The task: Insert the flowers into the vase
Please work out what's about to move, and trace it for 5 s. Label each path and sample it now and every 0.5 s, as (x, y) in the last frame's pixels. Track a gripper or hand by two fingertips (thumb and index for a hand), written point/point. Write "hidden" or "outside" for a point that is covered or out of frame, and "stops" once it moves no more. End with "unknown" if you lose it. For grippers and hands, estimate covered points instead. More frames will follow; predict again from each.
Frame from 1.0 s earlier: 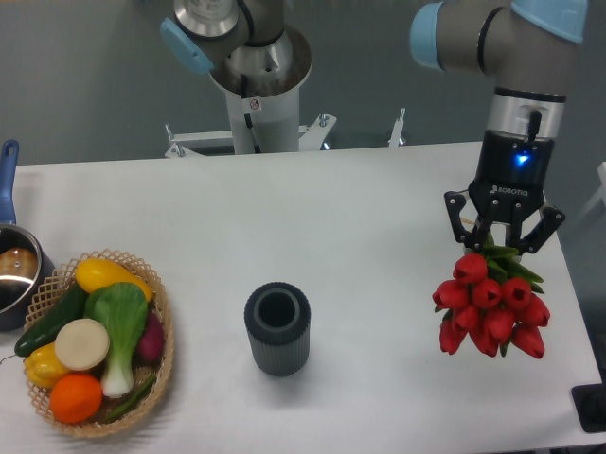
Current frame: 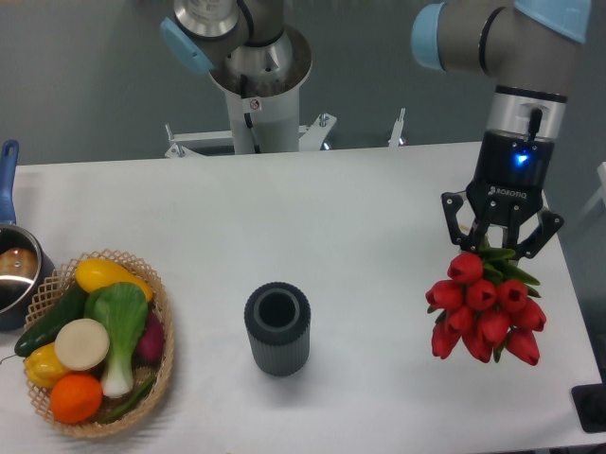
red tulip bouquet: (484, 302) (434, 304) (335, 270) (265, 221) (235, 207) (239, 199) (257, 211) (266, 232) (271, 255) (274, 269) (276, 278)
gripper: (495, 284)/(465, 278) (451, 294)/(420, 283) (361, 287)/(333, 266) (294, 263)/(272, 240) (250, 254)/(232, 231) (252, 245)/(235, 221) (270, 252)/(252, 228) (280, 281)/(262, 257) (284, 299)/(267, 276) (281, 299)/(264, 276) (283, 308)/(266, 287)

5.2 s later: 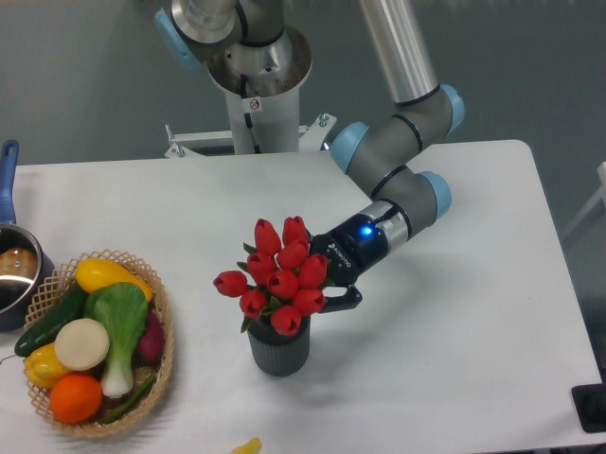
red tulip bouquet: (277, 282) (283, 287) (286, 290) (287, 293) (282, 298) (277, 302) (276, 302) (276, 302) (276, 302) (273, 289) (266, 265)
dark gray ribbed vase: (277, 328) (277, 328) (278, 331) (276, 333) (276, 333) (276, 333) (276, 333) (276, 333) (276, 333) (273, 323) (267, 304)
yellow banana: (235, 452) (235, 452) (239, 452) (244, 452) (248, 452) (250, 452) (255, 452) (260, 452) (273, 444) (284, 418) (275, 398)
human hand: outside outside outside outside outside outside outside outside outside (282, 446)/(302, 433) (274, 435)/(294, 409)
gripper: (288, 311)/(271, 290) (296, 314)/(278, 293) (297, 317)/(279, 296) (302, 320)/(276, 290) (314, 324)/(274, 279) (321, 326)/(279, 281) (339, 321)/(294, 277) (392, 298)/(341, 261) (482, 260)/(423, 237) (544, 182)/(483, 173) (555, 105)/(498, 88)

